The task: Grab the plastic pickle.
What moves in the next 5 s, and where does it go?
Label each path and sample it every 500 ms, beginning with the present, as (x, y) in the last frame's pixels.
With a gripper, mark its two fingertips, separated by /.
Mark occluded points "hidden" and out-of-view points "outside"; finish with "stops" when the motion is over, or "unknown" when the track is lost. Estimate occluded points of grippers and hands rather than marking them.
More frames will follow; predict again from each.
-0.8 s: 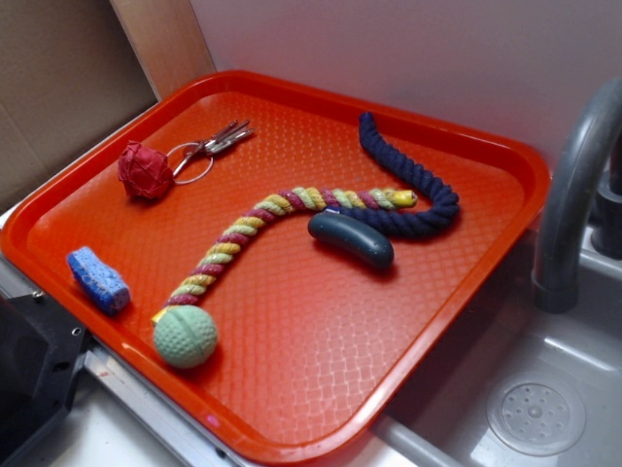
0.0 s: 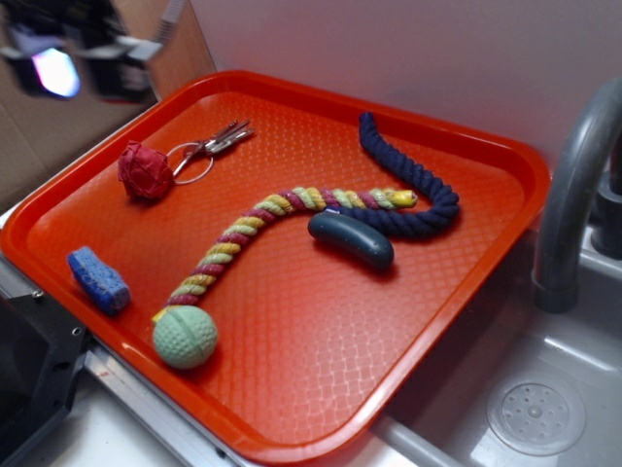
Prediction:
dark green plastic pickle: (352, 238) (352, 238) (352, 238) (353, 238) (357, 237) (357, 237) (381, 249) (387, 257) (326, 268) (267, 277) (264, 277)
navy blue rope: (408, 189) (408, 189) (408, 189) (410, 188) (412, 187) (412, 187) (419, 183) (424, 180) stops
robot's right gripper: (69, 84)/(131, 85) (200, 178)/(275, 162) (220, 187)/(303, 165) (316, 219)/(397, 202) (318, 200)/(398, 187) (319, 200)/(399, 187) (345, 245)/(410, 222) (367, 238)/(412, 227) (310, 225)/(382, 224) (293, 208)/(367, 212) (238, 178)/(278, 218)

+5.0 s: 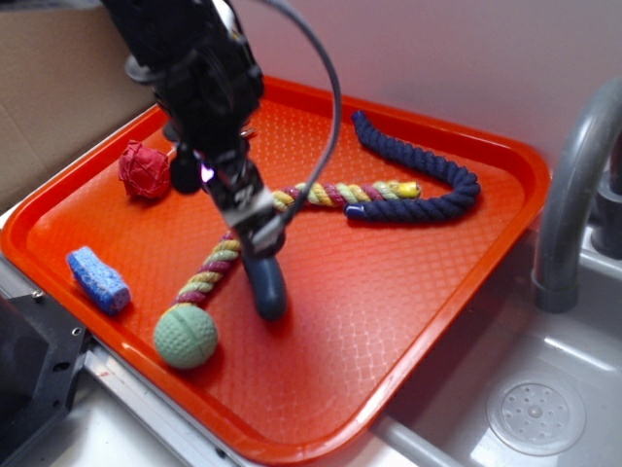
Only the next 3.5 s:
dark green plastic pickle: (264, 277) (262, 282) (262, 282) (266, 281) (286, 273) (296, 260) (230, 122) (154, 31)
robot's right gripper: (238, 178)/(278, 218) (276, 209)/(297, 266) (237, 246)/(300, 272) (245, 292)/(321, 295) (260, 274)/(324, 280) (287, 248)/(328, 260) (249, 93)/(286, 106) (164, 17)/(197, 21)

